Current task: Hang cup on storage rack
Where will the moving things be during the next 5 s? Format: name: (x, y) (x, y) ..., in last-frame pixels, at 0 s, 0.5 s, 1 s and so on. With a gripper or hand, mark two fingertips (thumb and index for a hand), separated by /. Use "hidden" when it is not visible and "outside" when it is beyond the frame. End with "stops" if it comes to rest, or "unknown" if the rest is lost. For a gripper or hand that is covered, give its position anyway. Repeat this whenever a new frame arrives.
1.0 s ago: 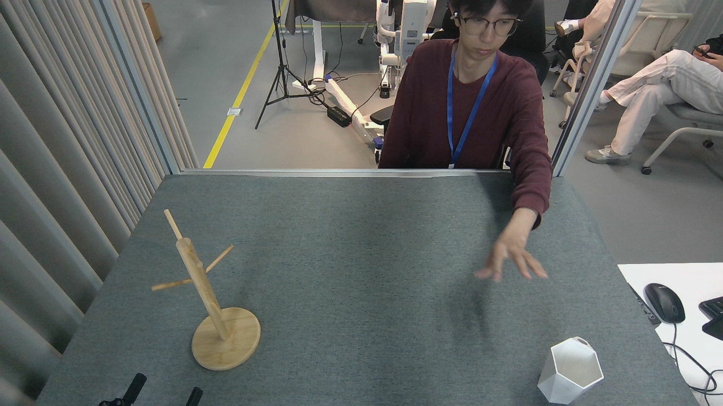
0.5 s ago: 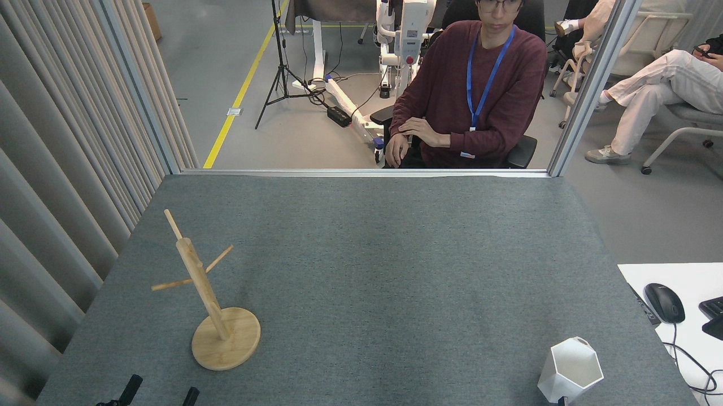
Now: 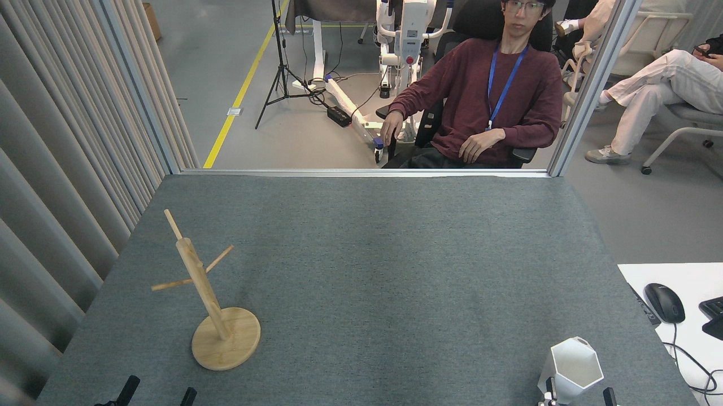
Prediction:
white hexagonal cup: (571, 371) (571, 371) (538, 346) (442, 307) (334, 347) (309, 370) (293, 377) stops
hand on the left: (398, 134)/(387, 144) (400, 141)/(391, 151) (393, 135)/(384, 146) (394, 119)/(387, 128) (407, 112)/(402, 122) (435, 123)/(430, 133) (435, 149)/(430, 157) (438, 153)/(433, 162) (467, 111)/(466, 113) (501, 45)/(503, 28) (506, 35)/(508, 17)
hand on the right: (468, 140)/(459, 156) (471, 136)/(464, 152) (490, 119)/(479, 126) (479, 111)/(470, 127) (451, 96)/(437, 109) (464, 111)/(455, 112) (469, 115)/(460, 124) (473, 116)/(466, 128) (475, 114)/(469, 121) (475, 112)/(464, 115) (474, 113)/(463, 116)
robot's left gripper: (139, 374)/(191, 384) (138, 374)/(190, 384) (146, 370)/(198, 382) (221, 360)/(270, 387) (276, 362)/(321, 399) (280, 361)/(325, 398) (285, 356)/(331, 393) (285, 355)/(330, 393) (305, 357)/(323, 372) stops
robot's right gripper: (604, 386)/(551, 378) (588, 370)/(545, 364) (582, 340)/(553, 336) (438, 297)/(407, 304) (344, 337)/(312, 354) (317, 362)/(287, 383) (297, 375)/(267, 399) (295, 378)/(264, 402) (302, 376)/(265, 403) (308, 375)/outside (311, 348)/(247, 391)

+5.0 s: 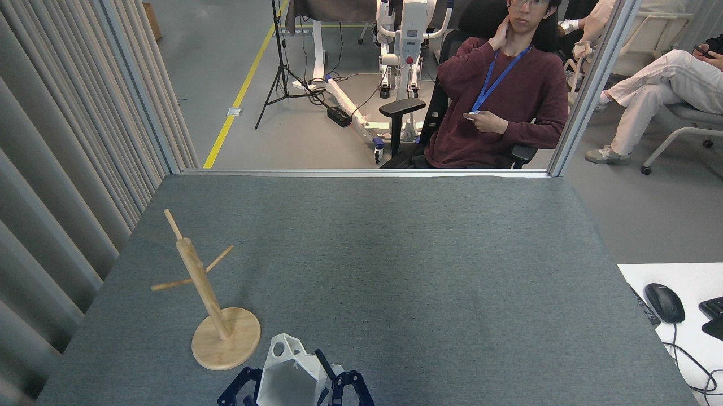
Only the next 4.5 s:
white hexagonal cup: (290, 378) (251, 372) (133, 353) (119, 326) (132, 322) (159, 323) (181, 319) stops
hand on the left: (506, 35)/(508, 17) (506, 36)/(509, 18) (479, 61)/(486, 56) (415, 127)/(406, 140) (425, 135)/(417, 148) (425, 135)/(417, 149) (425, 136)/(417, 149) (426, 138)/(418, 151) (426, 140)/(418, 153) (417, 156)/(410, 167)
hand on the right: (474, 113)/(463, 116) (474, 113)/(466, 117) (474, 112)/(464, 116) (474, 113)/(461, 117) (474, 112)/(462, 117) (474, 112)/(463, 117) (475, 112)/(463, 118) (476, 113)/(464, 118) (478, 113)/(467, 119) (468, 124)/(459, 134)
robot's left gripper: (303, 356)/(322, 371) (274, 351)/(293, 363) (114, 322)/(138, 332) (126, 296)/(144, 310) (133, 296)/(148, 310) (165, 301)/(177, 315) (171, 287)/(202, 321) (170, 301)/(203, 335) (107, 317)/(155, 343) (95, 387)/(151, 396)
robot's right gripper: (310, 350)/(247, 393) (500, 322)/(444, 315) (512, 360)/(457, 356) (510, 365)/(456, 361) (511, 363)/(456, 359) (510, 364)/(456, 360) (512, 366)/(457, 362) (510, 366)/(456, 362) (510, 366)/(455, 362) (519, 396)/(463, 393)

